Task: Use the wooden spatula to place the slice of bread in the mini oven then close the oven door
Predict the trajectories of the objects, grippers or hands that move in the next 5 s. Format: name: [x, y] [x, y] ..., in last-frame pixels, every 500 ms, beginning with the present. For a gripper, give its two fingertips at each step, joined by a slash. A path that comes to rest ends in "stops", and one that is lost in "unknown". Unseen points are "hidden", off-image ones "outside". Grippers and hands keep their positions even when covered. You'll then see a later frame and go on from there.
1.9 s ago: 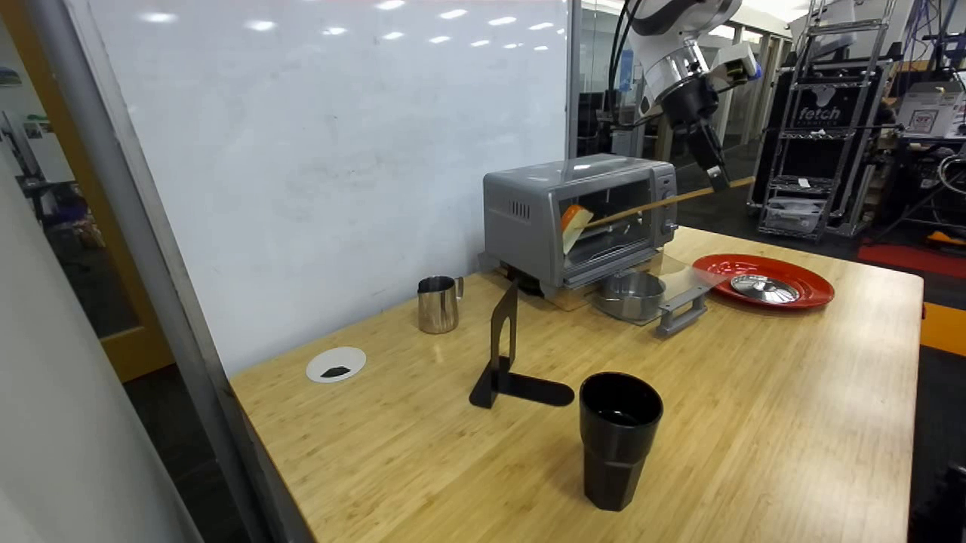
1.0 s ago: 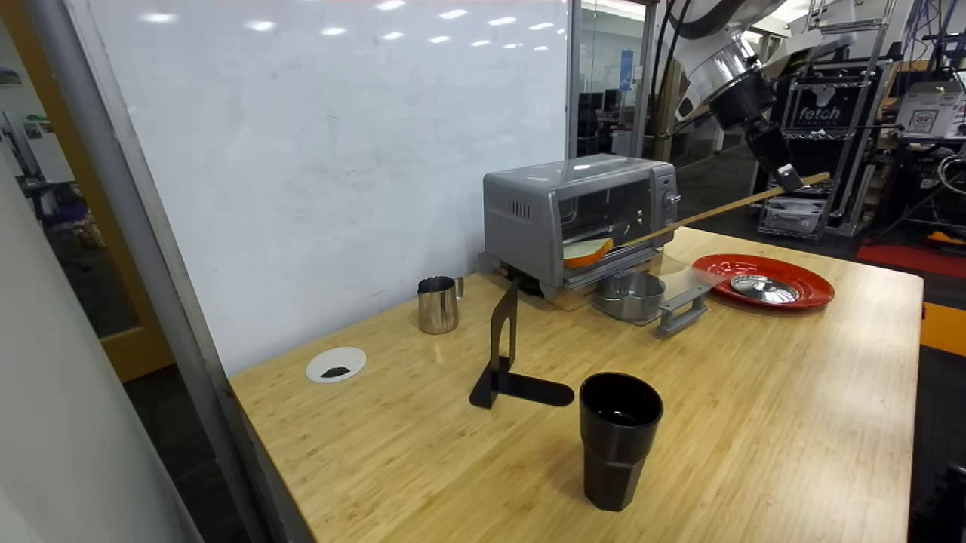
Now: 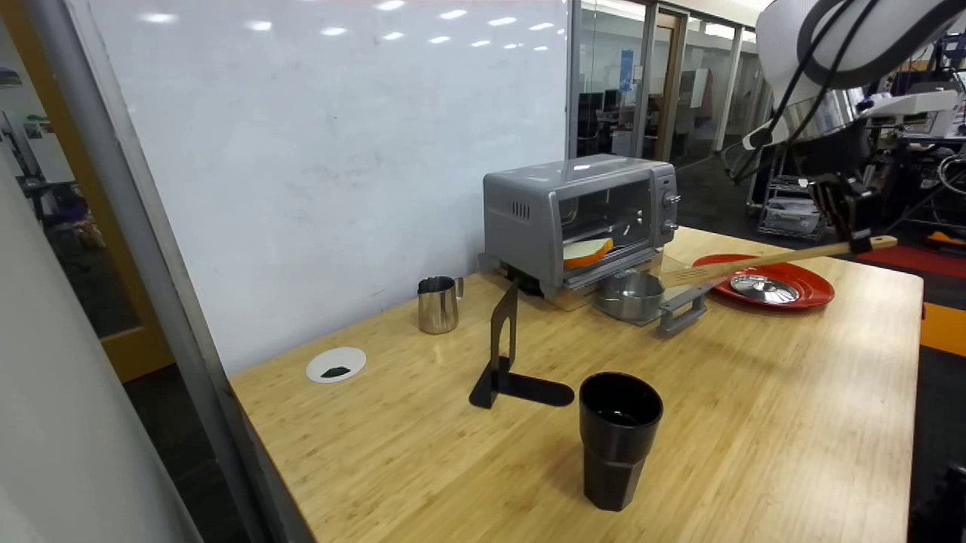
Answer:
wooden slotted spatula: [761, 261] [751, 307] [749, 338] [750, 359] [749, 376] [746, 385] [743, 395] [741, 403] stops
gripper: [851, 245]/[861, 249] [835, 300]/[847, 308] [835, 326]/[849, 335] [832, 342]/[848, 351] [826, 357]/[843, 367] [818, 368]/[835, 378] [803, 358]/[845, 382] [782, 328]/[835, 362] [761, 298]/[803, 334] [747, 282]/[779, 321] [740, 253]/[755, 282]

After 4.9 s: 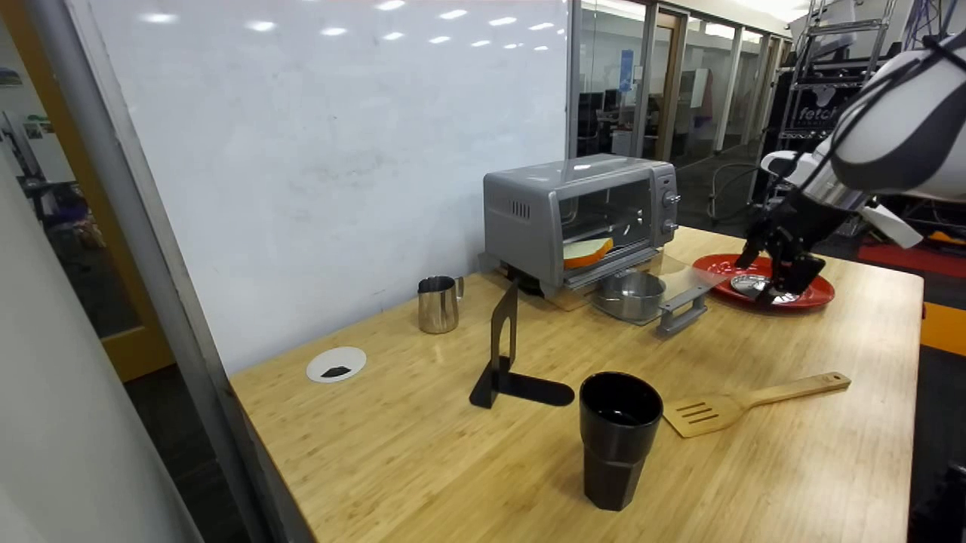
glass oven door with gray handle: [651, 290] [651, 290] [651, 290] [651, 290] [651, 290] [651, 289] [651, 288] [652, 287] [652, 282] [650, 267] [641, 249]
gripper: [742, 269]/[762, 303] [744, 216]/[750, 230] [749, 212]/[748, 207] [728, 232]/[726, 216] [714, 249]/[712, 231] [715, 260]/[712, 242] [705, 280]/[704, 261] [700, 281]/[704, 260] [704, 271]/[715, 248] [711, 255]/[731, 228] [703, 223]/[729, 197]

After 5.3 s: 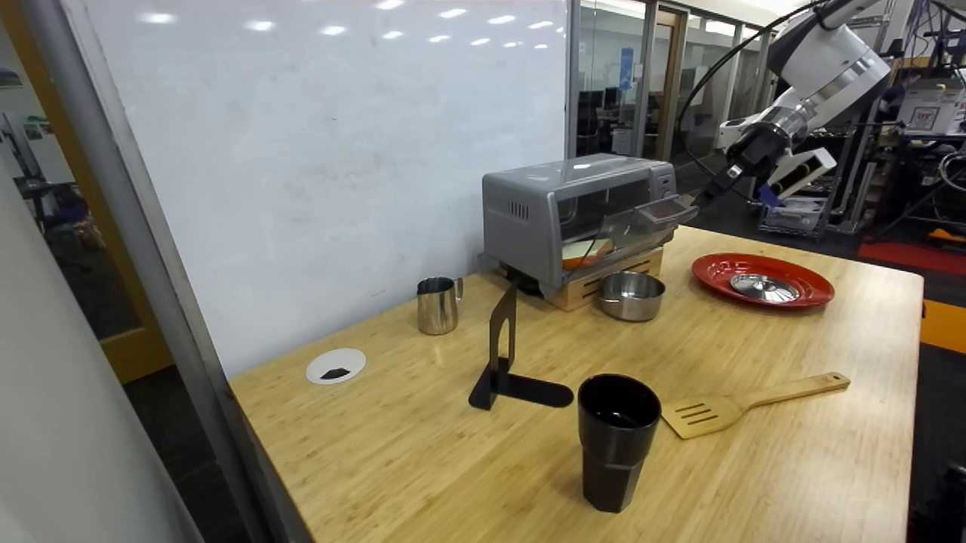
glass oven door with gray handle: [635, 240] [626, 232] [618, 227] [614, 225] [610, 223] stops
gripper: [693, 210]/[718, 188] [679, 198]/[698, 189] [661, 198]/[671, 203] [650, 201]/[657, 213] [652, 189]/[654, 208] [652, 183]/[651, 207] [655, 174]/[652, 203] [643, 134]/[640, 165] [639, 113]/[636, 147] [660, 187]/[665, 218] [693, 217]/[710, 248]

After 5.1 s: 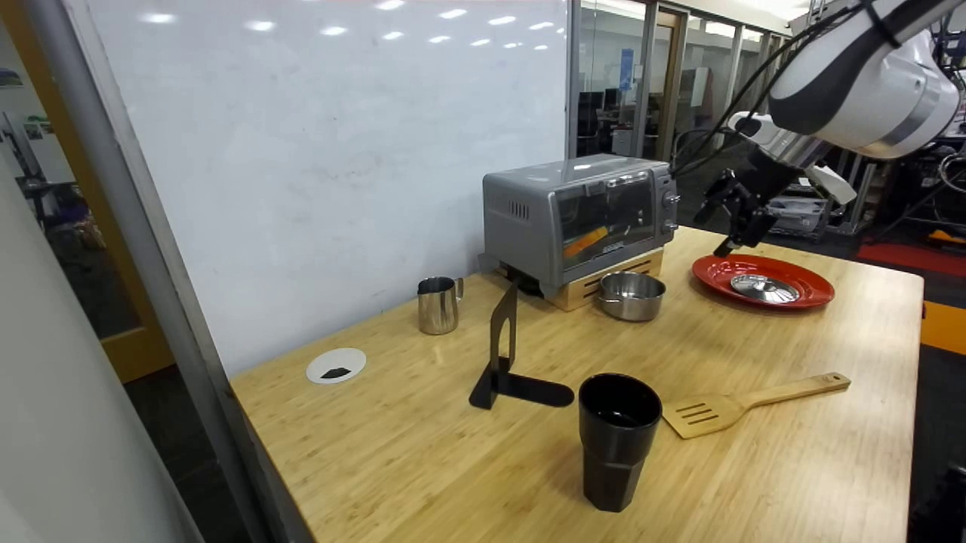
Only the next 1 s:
gripper: [699, 224]/[719, 254] [751, 225]/[790, 248] [766, 190]/[786, 208]

